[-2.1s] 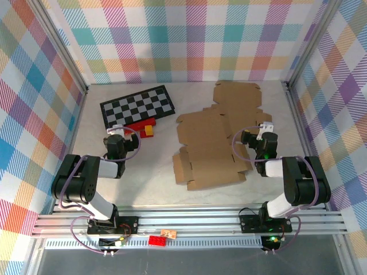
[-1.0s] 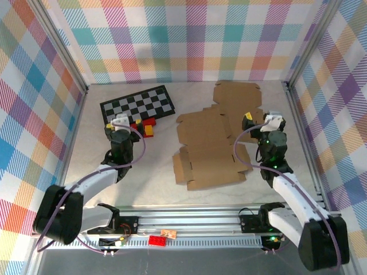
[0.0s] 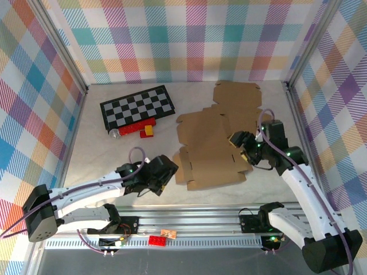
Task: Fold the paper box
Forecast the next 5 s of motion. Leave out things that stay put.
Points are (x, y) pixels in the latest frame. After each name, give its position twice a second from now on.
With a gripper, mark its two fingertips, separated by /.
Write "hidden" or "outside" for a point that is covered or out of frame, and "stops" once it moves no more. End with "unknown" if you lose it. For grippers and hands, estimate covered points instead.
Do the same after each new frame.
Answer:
brown cardboard box: (210, 150) (210, 150) (210, 150) (211, 150) (211, 150) (211, 146) (211, 140) (210, 133) (210, 121) (209, 107) (201, 122)
robot's left gripper: (164, 184)/(174, 169) (179, 187)/(185, 175) (171, 158)/(176, 148) (179, 158)/(185, 152) (179, 159)/(185, 154) (179, 159)/(185, 155) (180, 155)/(188, 149) (177, 152)/(186, 146) (152, 121)/(165, 114) (121, 105)/(136, 96) (129, 101)/(141, 91)
robot's right gripper: (231, 140)/(240, 151) (228, 166)/(233, 178) (222, 176)/(227, 188) (221, 173)/(226, 183) (221, 174)/(225, 182) (222, 175)/(225, 181) (220, 156)/(222, 161) (220, 153)/(220, 153) (200, 97)/(201, 97) (203, 91)/(203, 92) (197, 89)/(197, 89)

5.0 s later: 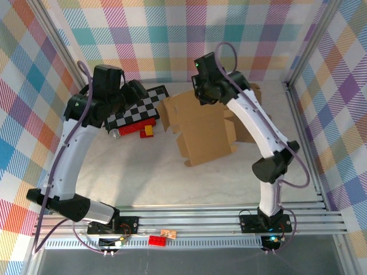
brown cardboard box: (201, 122) (199, 131) (198, 139) (201, 137) (205, 133) (205, 132) (205, 132) (206, 133) (205, 132) (200, 140) (195, 148)
robot's left gripper: (128, 101)/(141, 91) (161, 109)/(171, 99) (169, 119)/(178, 109) (172, 116)/(179, 107) (151, 126)/(153, 121) (170, 128)/(171, 121) (175, 126)/(176, 120) (177, 134)/(178, 128) (177, 134)/(181, 126) (170, 144)/(177, 135) (139, 158)/(148, 150)
robot's right gripper: (197, 88)/(197, 89) (195, 109)/(195, 109) (195, 108)/(195, 108) (198, 110)/(198, 110) (215, 102)/(215, 103) (218, 104)/(218, 104) (218, 103)/(218, 103) (219, 101)/(219, 101) (219, 101)/(219, 101) (218, 105)/(218, 106) (197, 116)/(197, 116)

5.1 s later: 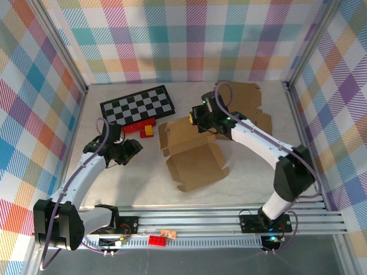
brown cardboard box: (194, 150) (192, 149) (190, 148) (189, 148) (190, 147) (191, 147) (190, 147) (188, 146) (187, 145) stops
robot's left gripper: (132, 156)/(140, 149) (130, 156)/(136, 151) (137, 160)/(142, 157) (144, 159)/(150, 157) (152, 158)/(158, 158) (156, 158)/(161, 158) (159, 154)/(163, 154) (159, 153)/(163, 153) (158, 151)/(163, 151) (158, 149)/(163, 149) (160, 147)/(161, 146)
robot's right gripper: (191, 116)/(191, 117) (174, 119)/(174, 119) (172, 125)/(172, 125) (171, 124)/(172, 125) (171, 124)/(171, 124) (172, 124)/(172, 124) (171, 123)/(171, 123) (171, 124)/(171, 124) (170, 124)/(170, 125) (170, 124)/(170, 124) (171, 122)/(171, 122)

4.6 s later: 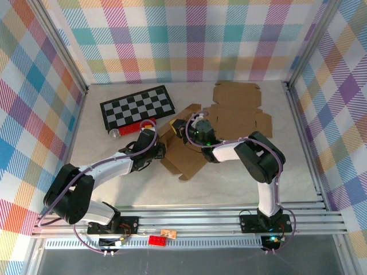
brown cardboard box: (186, 144) (186, 143) (187, 143) (187, 144) (190, 143) (195, 139) (196, 139) (197, 140) (197, 141) (200, 129) (203, 115)
robot's left gripper: (158, 148)/(163, 148) (160, 146)/(161, 146) (159, 144)/(159, 144) (155, 140)/(155, 140) (160, 135)/(160, 135) (163, 132)/(163, 132) (165, 133)/(165, 133) (165, 133)/(165, 133) (166, 134)/(166, 134) (163, 124)/(163, 124) (172, 116)/(172, 116)
robot's right gripper: (170, 123)/(171, 124) (171, 121)/(171, 122) (173, 120)/(173, 120) (188, 106)/(195, 120) (210, 108)/(217, 119) (221, 118)/(227, 125) (219, 121)/(224, 128) (216, 123)/(221, 128) (211, 123)/(214, 127) (217, 92)/(223, 98) (238, 75)/(239, 79)

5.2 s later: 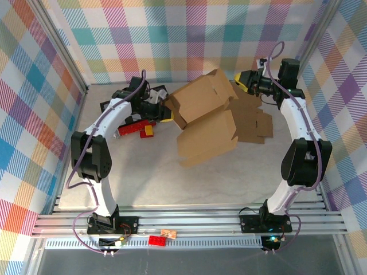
brown cardboard box: (204, 117) (202, 117) (202, 118) (203, 119) (203, 121) (203, 121) (201, 121) (203, 119) (203, 120) (200, 128) (196, 138)
robot's left gripper: (173, 118)/(173, 118) (173, 119)/(173, 119) (173, 119)/(173, 119) (172, 120)/(172, 120) (171, 120)/(171, 120) (171, 121)/(171, 121) (170, 121)/(170, 121) (170, 121)/(170, 121) (169, 122)/(169, 122) (170, 121)/(170, 121) (169, 128)/(169, 128)
robot's right gripper: (234, 79)/(235, 82) (225, 82)/(226, 85) (220, 84)/(222, 86) (214, 90)/(218, 91) (209, 95)/(216, 94) (208, 96)/(215, 93) (212, 95)/(212, 95) (210, 95)/(215, 92) (206, 97)/(212, 94) (211, 94)/(212, 94) (212, 110)/(213, 110)

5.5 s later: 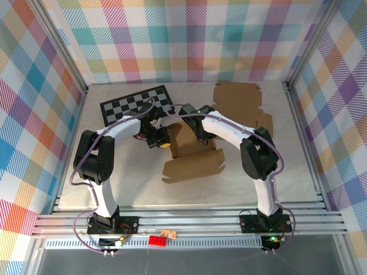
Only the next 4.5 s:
brown cardboard box: (193, 148) (192, 148) (192, 148) (192, 150) (192, 151) (192, 152) (191, 151) (189, 152) (189, 151) (185, 149)
robot's left gripper: (169, 145)/(169, 144) (170, 143)/(173, 141) (171, 144)/(172, 144) (170, 145)/(171, 145) (170, 145)/(170, 145) (170, 146)/(170, 146) (166, 147)/(173, 145) (162, 147)/(172, 144) (136, 132)/(144, 128) (137, 159)/(142, 156)
robot's right gripper: (212, 133)/(213, 133) (213, 136)/(213, 136) (213, 137)/(214, 136) (214, 138)/(214, 138) (214, 139)/(214, 139) (213, 141)/(214, 141) (215, 146)/(216, 146) (215, 148)/(216, 148) (215, 160)/(216, 160) (205, 168)/(206, 169)

